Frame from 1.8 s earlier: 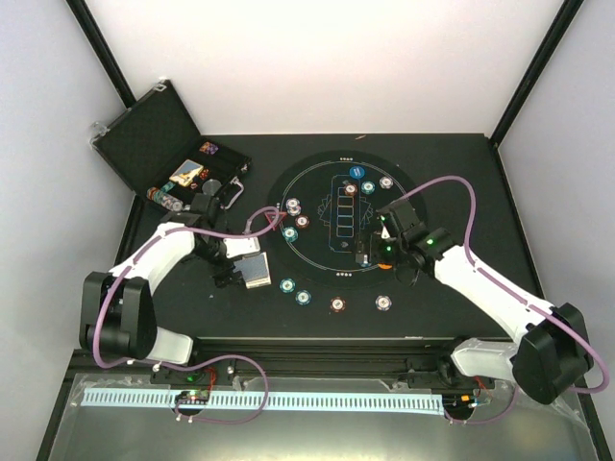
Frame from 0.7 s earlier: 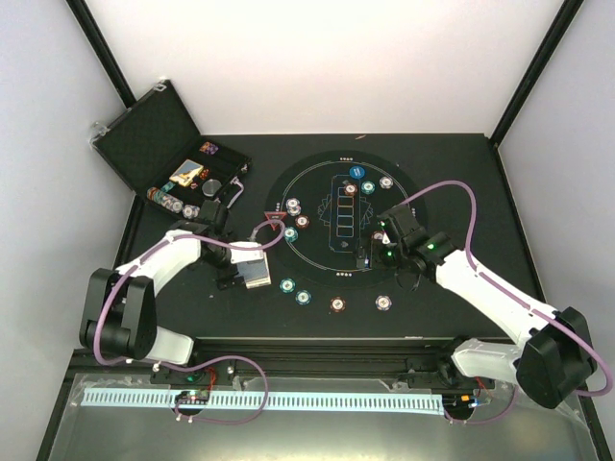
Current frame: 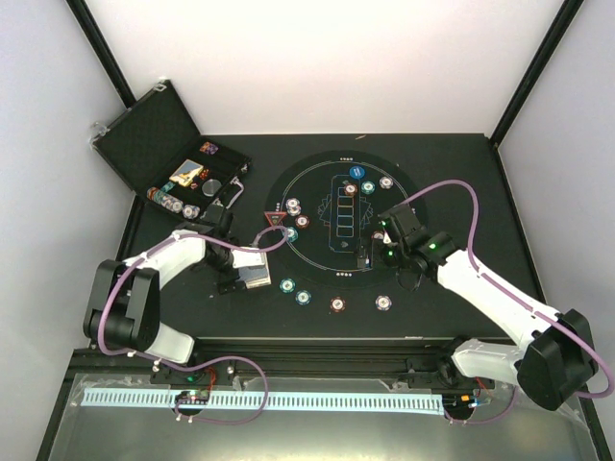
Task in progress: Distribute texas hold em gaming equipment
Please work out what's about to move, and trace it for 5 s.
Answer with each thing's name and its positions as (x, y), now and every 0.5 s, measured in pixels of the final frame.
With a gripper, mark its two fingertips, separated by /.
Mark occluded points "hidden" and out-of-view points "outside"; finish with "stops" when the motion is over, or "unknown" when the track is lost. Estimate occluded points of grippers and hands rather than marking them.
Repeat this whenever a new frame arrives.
right gripper: (361, 265)/(362, 242) (360, 263)/(361, 240) (360, 263)/(361, 240) (357, 263)/(358, 240) (352, 263)/(352, 241) (341, 260)/(342, 241) (311, 260)/(313, 247) (283, 270)/(286, 259) (284, 272)/(288, 260) (277, 267)/(280, 255) (268, 270)/(270, 256)

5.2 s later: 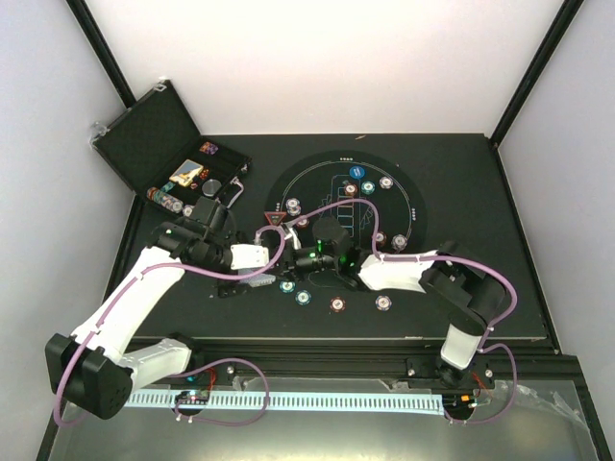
deck of blue-backed cards: (257, 272) (255, 272) (253, 274) (252, 274) (251, 273) (251, 273) (251, 273) (252, 273) (251, 273) (247, 278) (247, 280)
blue-backed playing card: (258, 272) (256, 272) (255, 274) (254, 274) (254, 272) (257, 270) (261, 268) (263, 268) (276, 258) (288, 222) (284, 205)
left gripper: (249, 288)/(247, 259) (250, 288)/(247, 259) (247, 289)/(245, 261) (245, 290)/(243, 262) (244, 289)/(242, 261) (244, 289)/(242, 261) (244, 289)/(242, 261) (245, 290)/(242, 261) (245, 290)/(241, 262) (245, 296)/(239, 266) (246, 299)/(238, 269)
right gripper: (264, 273)/(265, 258) (259, 277)/(260, 263) (259, 277)/(260, 265) (260, 277)/(261, 268) (261, 276)/(261, 272) (266, 273)/(266, 269) (271, 270)/(271, 266) (272, 270)/(272, 266) (286, 260)/(286, 256) (299, 223)/(299, 221) (293, 204)/(293, 201)

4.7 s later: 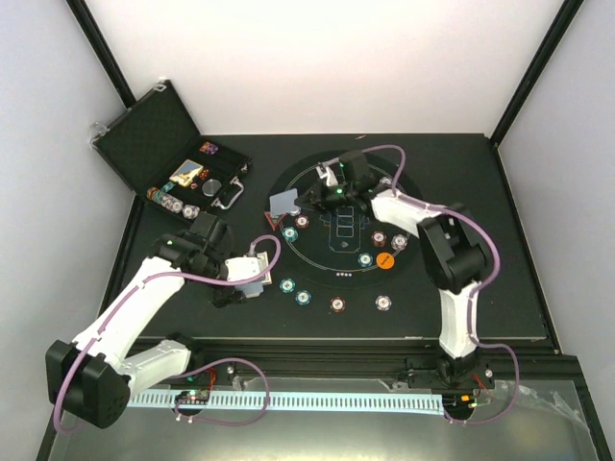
deck of blue-backed cards: (246, 281) (248, 279) (251, 273) stops
blue-backed playing card: (247, 281) (249, 279) (252, 273) (253, 272) (253, 272) (255, 272) (267, 269) (280, 264) (311, 225) (314, 227) (307, 245)
blue-backed playing card: hidden hidden hidden hidden hidden hidden (256, 272) (263, 270) (294, 232) (296, 236) (286, 255)
left gripper: (245, 300)/(237, 270) (247, 298)/(239, 268) (249, 291)/(243, 261) stops
right gripper: (294, 204)/(294, 201) (291, 205)/(291, 202) (289, 231)/(293, 220) (268, 269)/(271, 257) (257, 275)/(259, 265) (257, 274)/(257, 270) (266, 269)/(266, 265) (273, 263)/(273, 260) (306, 223)/(306, 220) (309, 225)/(309, 222) (300, 243)/(300, 240)

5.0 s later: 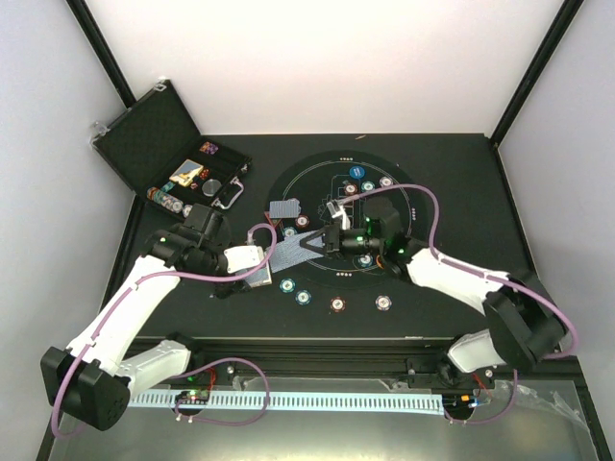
deck of blue-backed cards: (251, 270) (251, 270) (242, 259) (244, 259) stops
blue-backed playing card: (307, 247) (300, 255) (313, 265) (253, 281) (240, 302) stops
blue-backed playing card: (285, 256) (279, 264) (293, 275) (235, 293) (228, 302) stops
blue-backed playing card: (251, 270) (251, 270) (242, 259) (244, 259) (244, 260) (244, 262) (245, 262) (251, 260) (260, 258) (275, 250) (306, 218)
left gripper: (250, 288)/(241, 258) (250, 288)/(241, 258) (243, 276)/(233, 248) (244, 277)/(233, 249) (244, 278)/(234, 250) (245, 281)/(234, 252) stops
right gripper: (299, 244)/(299, 241) (291, 254)/(291, 252) (307, 263)/(307, 260) (245, 278)/(245, 274) (260, 279)/(263, 271) (266, 262)/(270, 252) (248, 266)/(251, 257) (247, 265)/(249, 257) (257, 259)/(257, 255) (271, 250)/(271, 246) (304, 218)/(304, 214)

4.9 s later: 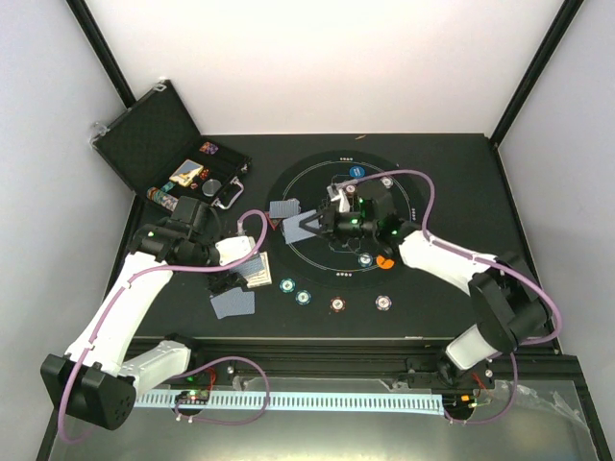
blue-backed playing card: (301, 227) (339, 162) (340, 170) (341, 174) stops
blue-backed playing card: (246, 263) (246, 263) (246, 263) (246, 263) (246, 263) (246, 263) (248, 262) (254, 262) (277, 258) (317, 250) (350, 253)
right gripper: (299, 226)/(299, 222) (337, 162)/(337, 159) (340, 162)/(339, 157) (353, 166)/(350, 156) (295, 238)/(296, 228) (256, 263)/(260, 255) (241, 269)/(244, 259) (245, 266)/(245, 263) (268, 258)/(268, 256) (311, 250)/(311, 247) (346, 252)/(346, 250)

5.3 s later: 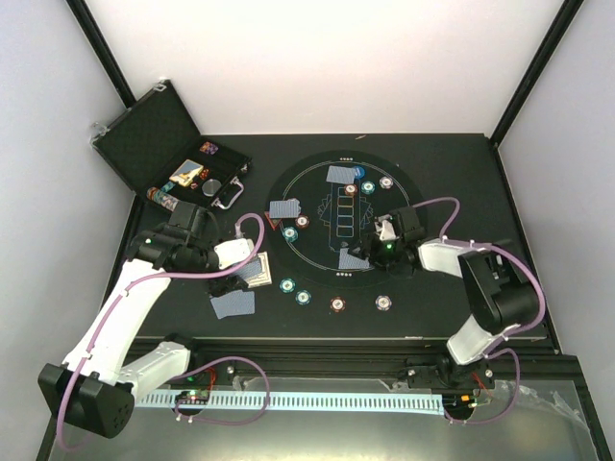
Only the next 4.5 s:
blue-backed playing card: (245, 266) (245, 266) (245, 266) (245, 266) (248, 265) (255, 262) (273, 250) (288, 222) (283, 206) (284, 209)
right gripper: (349, 255)/(347, 246) (326, 246)/(326, 237) (266, 269)/(270, 259) (246, 273)/(248, 263) (249, 268)/(250, 262) (261, 261)/(261, 258) (281, 247)/(281, 244) (297, 220)/(297, 217) (291, 203)/(291, 199) (283, 220)/(285, 210)

